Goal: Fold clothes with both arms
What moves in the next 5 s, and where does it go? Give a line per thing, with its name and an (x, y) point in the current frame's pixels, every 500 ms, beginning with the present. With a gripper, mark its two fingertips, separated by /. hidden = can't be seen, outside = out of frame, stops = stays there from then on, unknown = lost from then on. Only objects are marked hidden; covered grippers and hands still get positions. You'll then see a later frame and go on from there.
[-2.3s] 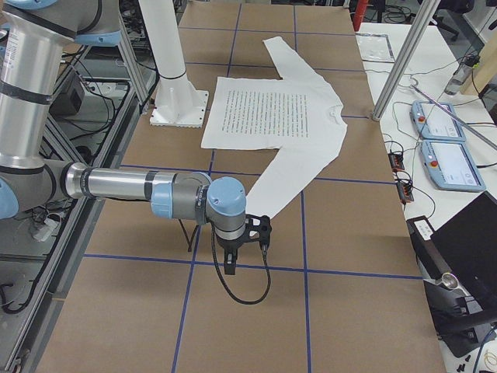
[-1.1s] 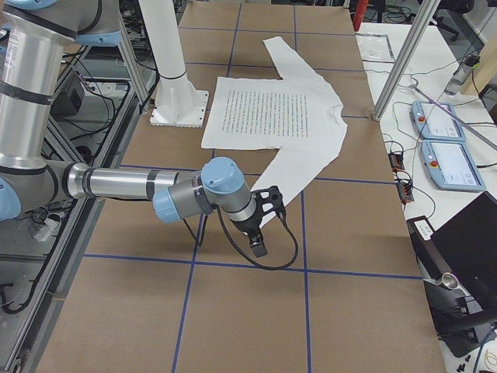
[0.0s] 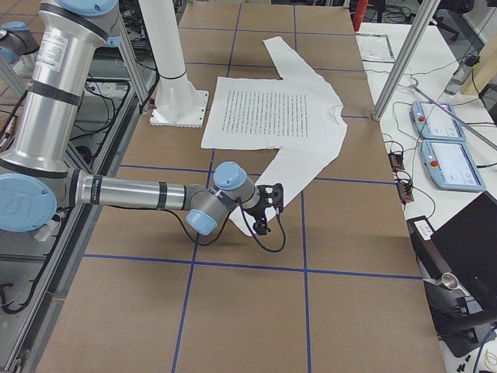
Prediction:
robot's right gripper: (269, 208)/(269, 230) (260, 213)/(260, 233) (255, 220)/(255, 239) (254, 223)/(254, 239) (254, 224)/(253, 236) (253, 224)/(253, 236) (253, 226)/(253, 226) (257, 201)/(257, 202) (283, 153)/(283, 153) (310, 99)/(309, 100) (313, 65)/(313, 66)

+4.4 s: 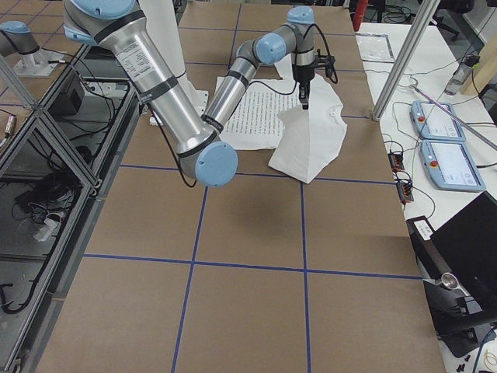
robot's left gripper: outside outside outside outside outside outside outside (282, 10)/(274, 16) (276, 24)/(267, 30) (272, 35)/(263, 40) (270, 38)/(262, 43)
robot's right gripper: (305, 112)/(304, 112) (314, 72)/(314, 72) (306, 65)/(306, 65) (305, 62)/(305, 62) (308, 53)/(307, 58) (316, 50)/(313, 60) (325, 66)/(324, 78) (318, 99)/(323, 115) (301, 129)/(309, 146) (298, 132)/(306, 150) (298, 133)/(306, 150)

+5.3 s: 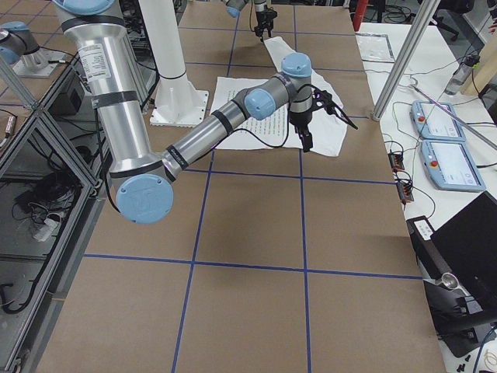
robot's left gripper: (269, 39)/(262, 43) (268, 40)/(262, 44) (265, 43)/(265, 43) (275, 35)/(275, 35) (299, 25)/(299, 25) (316, 28)/(316, 28) (315, 51)/(315, 51) (306, 80)/(306, 81) (290, 103)/(290, 103) (285, 109)/(282, 111) (296, 81)/(288, 88)
robot's right gripper: (298, 133)/(306, 151) (298, 134)/(306, 151) (298, 133)/(306, 151) (298, 132)/(306, 150) (298, 132)/(306, 150) (298, 133)/(306, 151) (298, 134)/(306, 152) (298, 135)/(306, 153) (298, 135)/(305, 153) (299, 136)/(306, 154) (302, 123)/(308, 140)

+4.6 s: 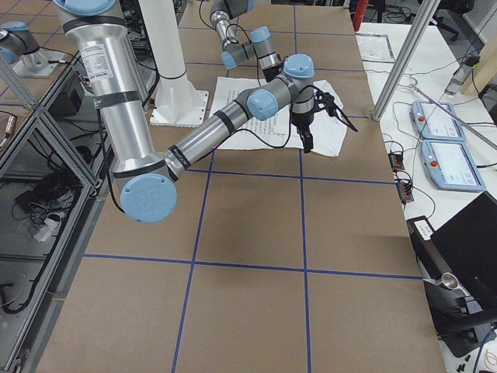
robot's left gripper: (286, 106)/(281, 109) (300, 70)/(292, 77) (310, 37)/(298, 44) (306, 24)/(293, 32) (304, 22)/(291, 30) (304, 22)/(291, 30) (304, 23)/(291, 30) (303, 23)/(291, 31) (302, 25)/(290, 33) (290, 33)/(282, 38) (263, 42)/(258, 46)
robot's right gripper: (300, 134)/(307, 152) (302, 120)/(307, 137) (297, 115)/(300, 129) (290, 112)/(292, 123) (286, 118)/(288, 128) (282, 124)/(285, 134) (280, 128)/(283, 137) (276, 138)/(280, 146) (286, 141)/(291, 150) (282, 114)/(284, 129) (259, 101)/(256, 120)

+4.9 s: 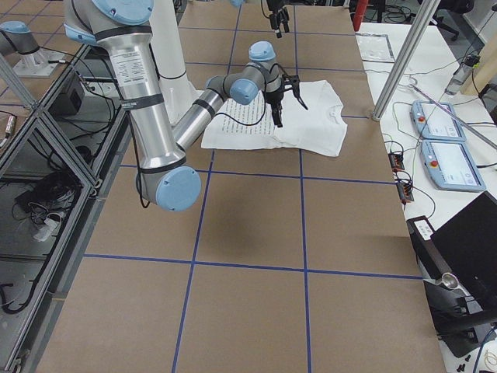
robot's left gripper: (268, 40)/(263, 44) (244, 53)/(241, 58) (223, 67)/(222, 74) (219, 74)/(219, 81) (220, 76)/(219, 82) (221, 76)/(220, 82) (222, 77)/(220, 83) (222, 78)/(220, 84) (221, 80)/(220, 83) (220, 78)/(220, 79) (224, 73)/(224, 74)
robot's right gripper: (264, 102)/(261, 120) (240, 109)/(236, 126) (225, 115)/(220, 131) (223, 114)/(219, 130) (222, 115)/(218, 131) (222, 115)/(218, 131) (222, 115)/(218, 131) (222, 116)/(218, 132) (222, 116)/(218, 132) (221, 118)/(216, 134) (214, 132)/(209, 146)

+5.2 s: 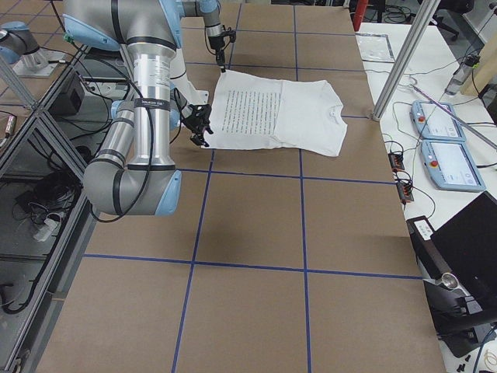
robot's left gripper: (224, 73)/(224, 73) (224, 73)/(224, 73) (224, 73)/(224, 73) (224, 73)/(224, 74) (224, 73)/(224, 73) (224, 73)/(224, 74) (224, 73)/(224, 74) (224, 73)/(224, 73) (224, 73)/(224, 73) (224, 72)/(224, 73) (223, 58)/(223, 58)
robot's right gripper: (212, 134)/(208, 147) (212, 134)/(209, 144) (212, 138)/(209, 148) (212, 140)/(209, 148) (210, 143)/(209, 146) (209, 142)/(209, 144) (209, 139)/(205, 150) (209, 139)/(206, 148) (209, 142)/(207, 147) (209, 142)/(208, 142) (205, 117)/(205, 118)

